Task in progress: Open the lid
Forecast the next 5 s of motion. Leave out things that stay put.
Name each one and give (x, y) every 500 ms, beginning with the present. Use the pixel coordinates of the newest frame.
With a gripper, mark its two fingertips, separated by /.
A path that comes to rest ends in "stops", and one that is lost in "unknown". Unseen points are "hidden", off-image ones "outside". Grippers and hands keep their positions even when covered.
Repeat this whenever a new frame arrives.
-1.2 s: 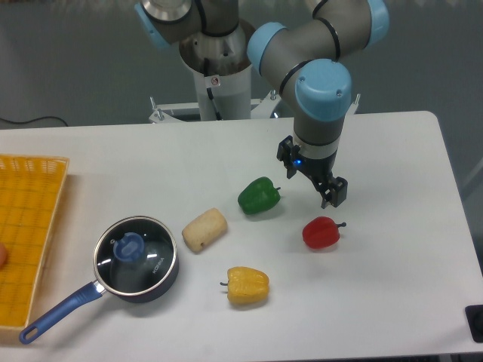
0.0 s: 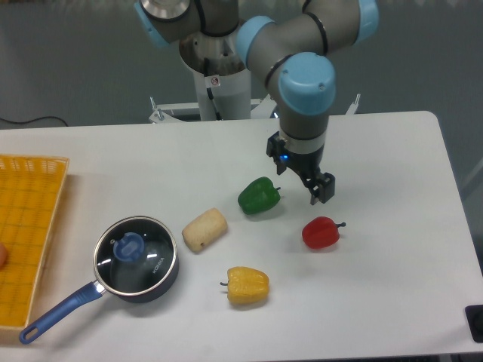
gripper: (315, 200)/(284, 173) (268, 208)/(237, 180) (241, 212)/(209, 185) (204, 233)/(177, 202) (176, 240)/(156, 206) (161, 249)/(142, 214) (153, 257)/(131, 225) (148, 264)/(126, 232) (145, 266)/(123, 235) stops

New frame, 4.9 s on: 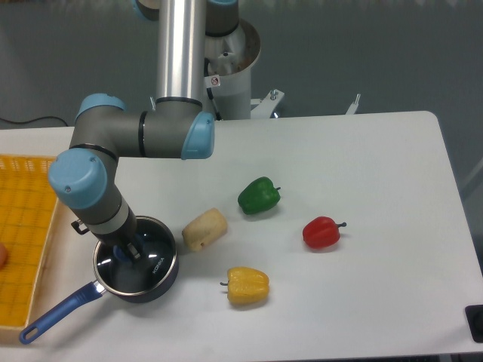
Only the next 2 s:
gripper: (145, 265)/(125, 237) (142, 264)/(125, 239) (141, 262)/(127, 241) (139, 260)/(125, 239) (145, 253)/(130, 233)

